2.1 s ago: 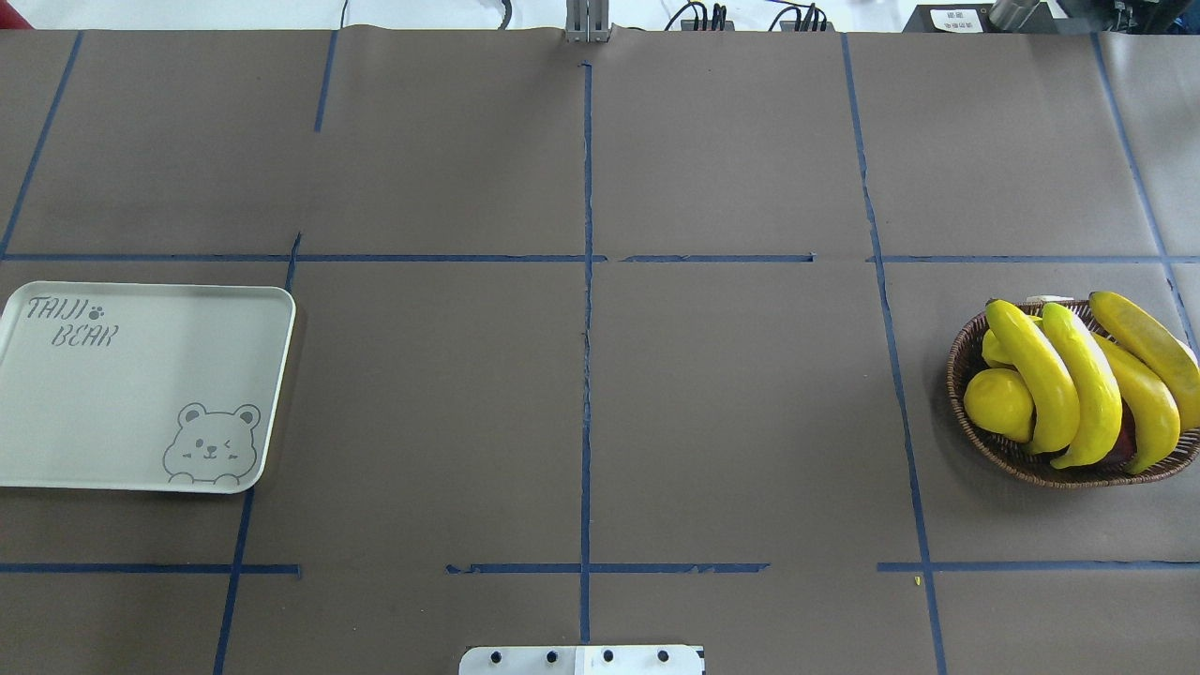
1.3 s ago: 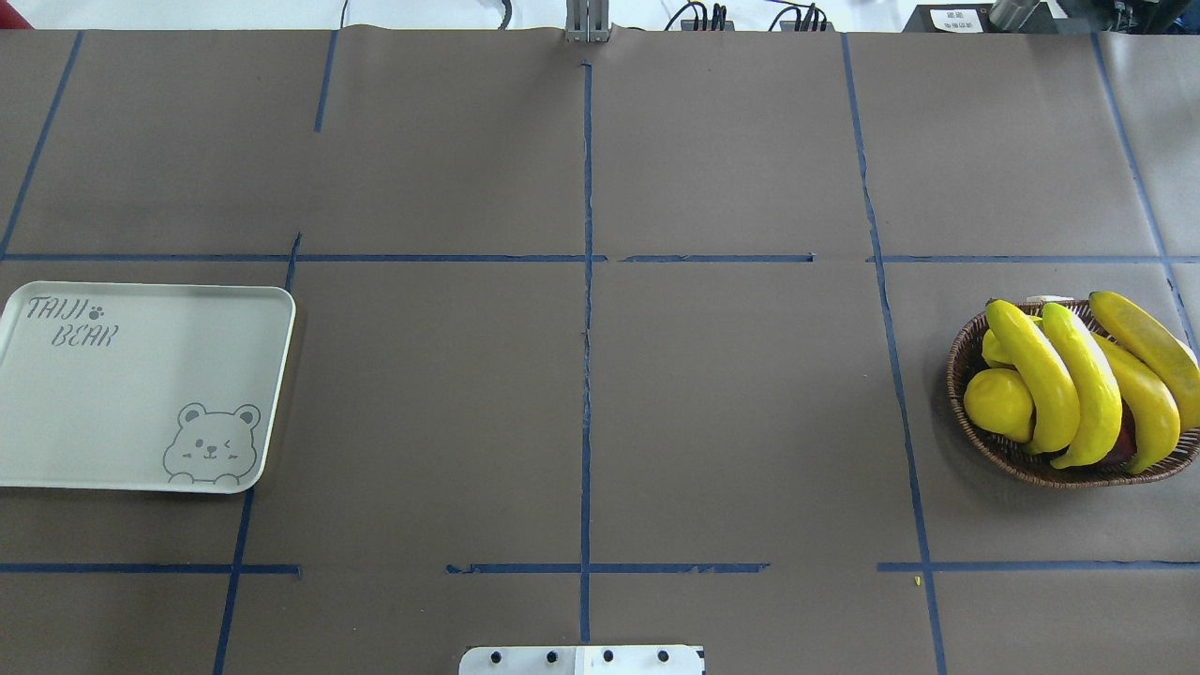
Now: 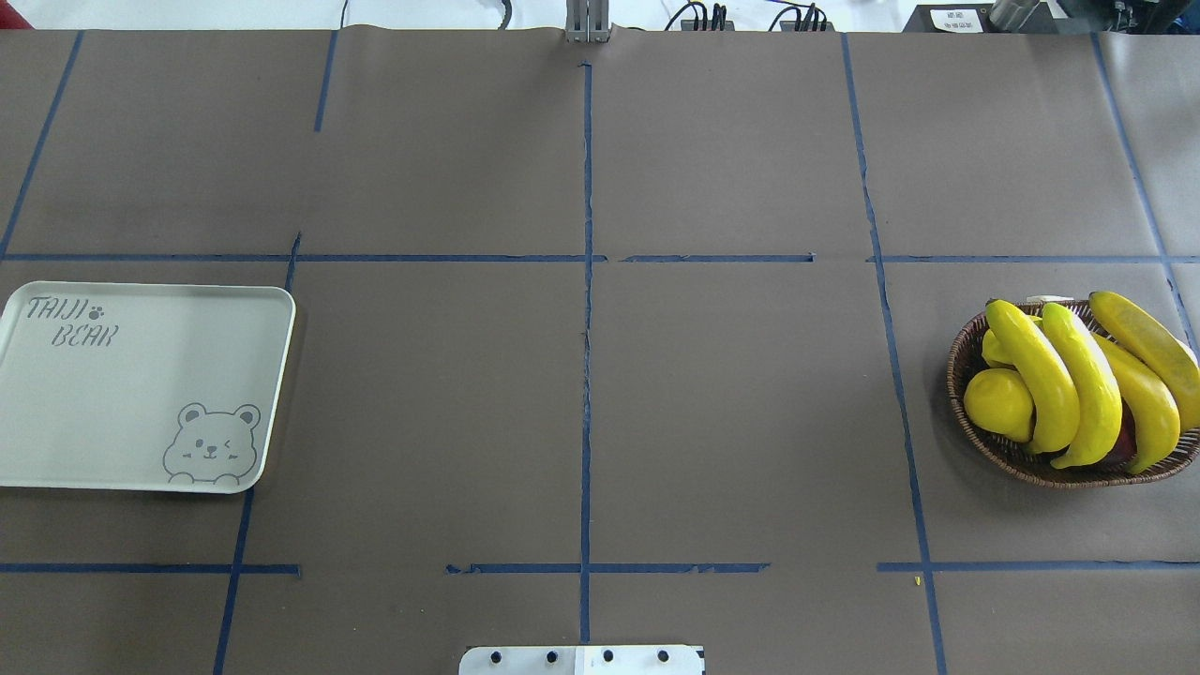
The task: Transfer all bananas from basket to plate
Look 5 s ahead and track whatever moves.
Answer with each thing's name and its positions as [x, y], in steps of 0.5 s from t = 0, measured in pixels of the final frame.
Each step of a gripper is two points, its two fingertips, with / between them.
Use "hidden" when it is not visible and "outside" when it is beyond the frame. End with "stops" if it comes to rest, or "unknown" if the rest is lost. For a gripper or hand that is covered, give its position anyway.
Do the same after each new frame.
robot's right gripper: outside outside outside [1198, 301]/outside [1170, 335]/outside [1160, 360]/outside [1157, 370]/outside [1157, 374]/outside [1156, 378]/outside [1162, 384]/outside [1164, 383]/outside

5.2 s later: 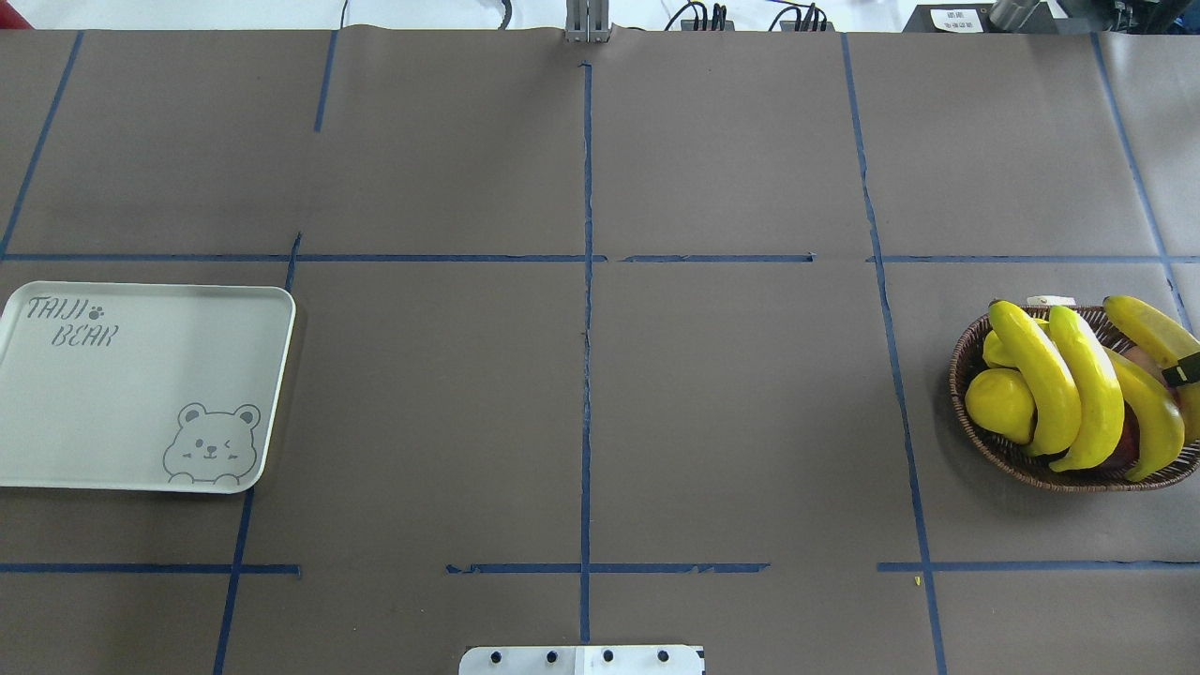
yellow banana: [1170, 356] [1183, 340] [1186, 311] [1184, 266] [1164, 201] [1008, 207] [814, 263] [745, 290] [675, 317] [606, 344] [600, 355]
robot's left gripper: outside outside outside outside outside outside outside/[15, 210] [171, 195]/[229, 169] [372, 215]/[424, 162] [495, 270]/[543, 204] [551, 310]/[602, 247]
robot's right gripper: [1167, 379]/outside [1187, 366]/outside outside outside [1186, 218]/outside [980, 210]/[1015, 205] [779, 274]/[813, 275] [652, 329]/[687, 333] [601, 351]/[637, 353] [585, 359]/[621, 361] [576, 364]/[612, 365]

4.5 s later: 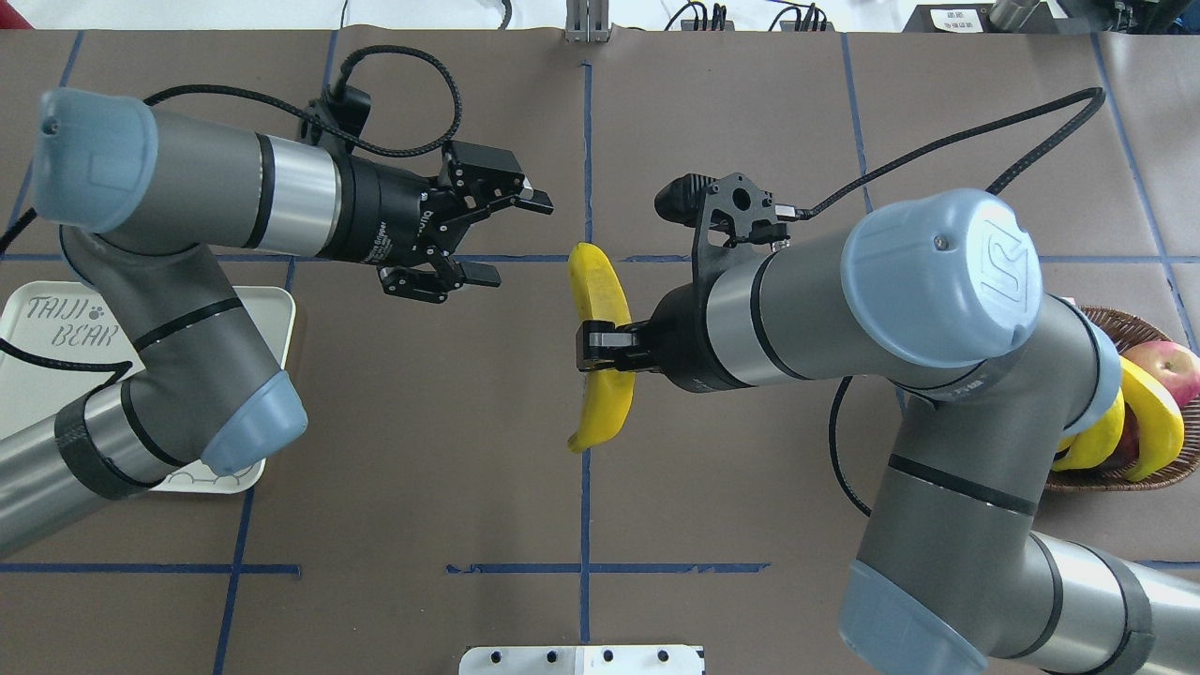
yellow banana: [604, 345] [600, 355] [598, 364] [592, 369] [565, 356] [506, 345] [318, 345] [160, 356] [79, 367] [41, 375] [25, 382]
robot's left gripper: [498, 271]/[546, 206] [552, 311]/[603, 248] [574, 329]/[613, 284] [585, 322]/[605, 299] [579, 320]/[598, 298] [520, 292]/[540, 274] [347, 291]/[369, 278] [158, 321]/[182, 313] [85, 327]/[111, 319] [43, 339]/[70, 332] [27, 346]/[54, 339]
robot's right gripper: [585, 359]/[621, 361] [576, 364]/[612, 365] [576, 365]/[612, 367] [571, 374]/[612, 376] [553, 376]/[640, 384] [586, 382]/[675, 389] [678, 356]/[763, 369] [702, 350]/[785, 363] stops

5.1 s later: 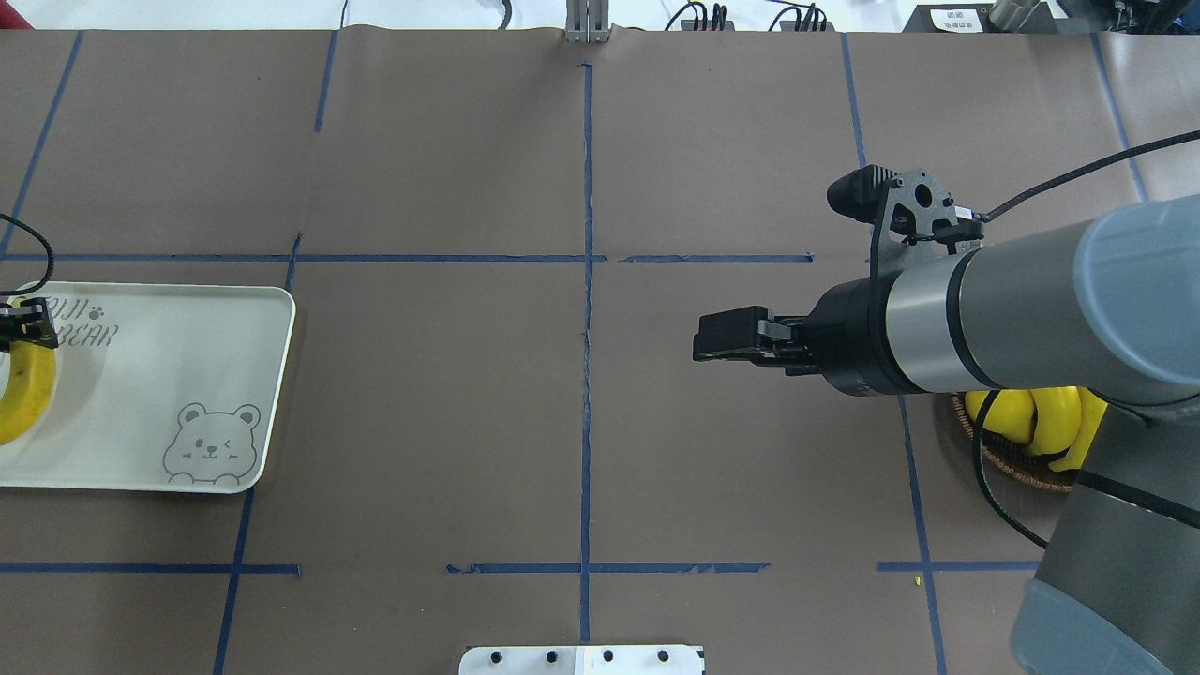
robot's left gripper: [24, 347]/[52, 340] [5, 351]/[56, 339] outside/[50, 297] outside/[56, 265] [54, 289]/[125, 258] [87, 292]/[157, 259] stops
robot's right gripper: [699, 348]/[783, 362] [702, 346]/[785, 360] [789, 329]/[871, 341] [903, 354]/[986, 363] [937, 361]/[1020, 360] [991, 367]/[1072, 357] [991, 381]/[1065, 370] [998, 393]/[1070, 383] [1009, 400]/[1082, 392] [1010, 401]/[1075, 393] [1018, 398]/[1060, 393]

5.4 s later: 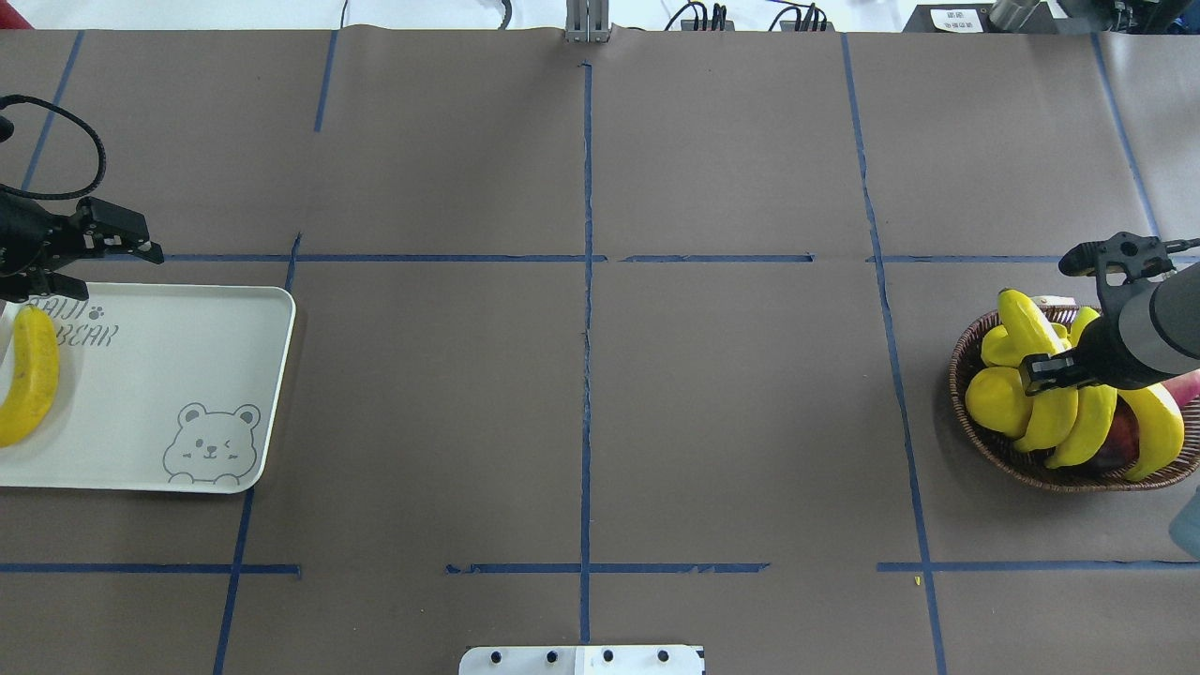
yellow banana: [1044, 367] [1055, 353] [972, 344] [824, 338] [699, 355] [641, 372] [614, 384] [602, 393] [600, 396] [596, 400] [576, 387]
robot's left gripper: [88, 290]/[159, 257] [88, 290]/[159, 257] [109, 286]/[179, 255] [237, 275]/[303, 241] [387, 278]/[445, 232] [502, 317]/[553, 260] [541, 350]/[595, 294] [565, 369]/[618, 316] [585, 378]/[625, 340] [593, 373]/[616, 351] [575, 355]/[598, 333]
robot's right gripper: [1027, 388]/[1062, 384] [1046, 365]/[1081, 365] [978, 344]/[1011, 344] [807, 343]/[842, 341] [676, 376]/[714, 375] [620, 399]/[659, 397] [594, 406]/[633, 405] [581, 416]/[620, 414] [580, 418]/[619, 416] [571, 419]/[628, 417] [565, 418]/[655, 418]

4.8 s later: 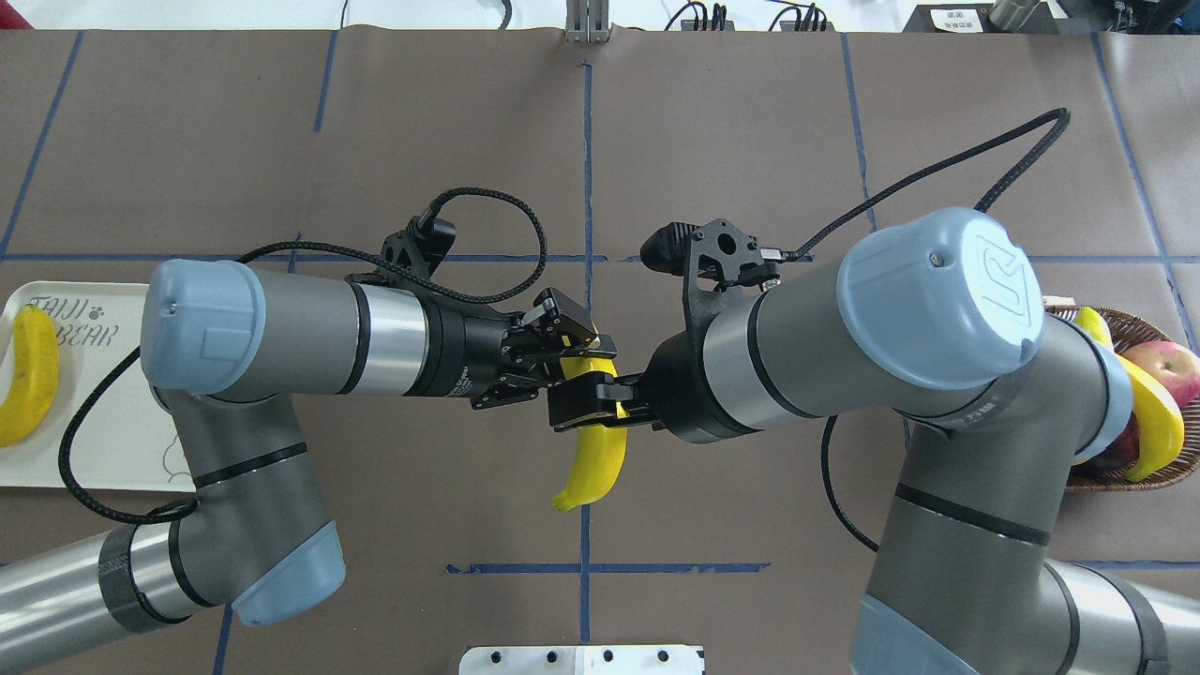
yellow banana: [594, 403] [533, 367] [381, 351] [246, 368] [116, 384] [85, 380] stops
robot's left gripper: [588, 369]/[611, 347] [534, 327]/[557, 305] [373, 316]/[397, 297] [193, 359]/[221, 346] [117, 357]/[147, 346] [78, 352]/[109, 342] [67, 353]/[109, 339] [39, 349]/[115, 324] [77, 321]/[153, 294] [149, 305]/[221, 275] [200, 304]/[270, 274]
robot's right gripper: [561, 419]/[649, 418] [588, 418]/[677, 417] [652, 385]/[738, 389] [668, 374]/[752, 381] [667, 374]/[751, 380] [667, 374]/[752, 381] [668, 372]/[753, 379] [683, 364]/[767, 373] [812, 348]/[894, 359] [927, 373]/[1012, 395] [996, 372]/[1082, 400]

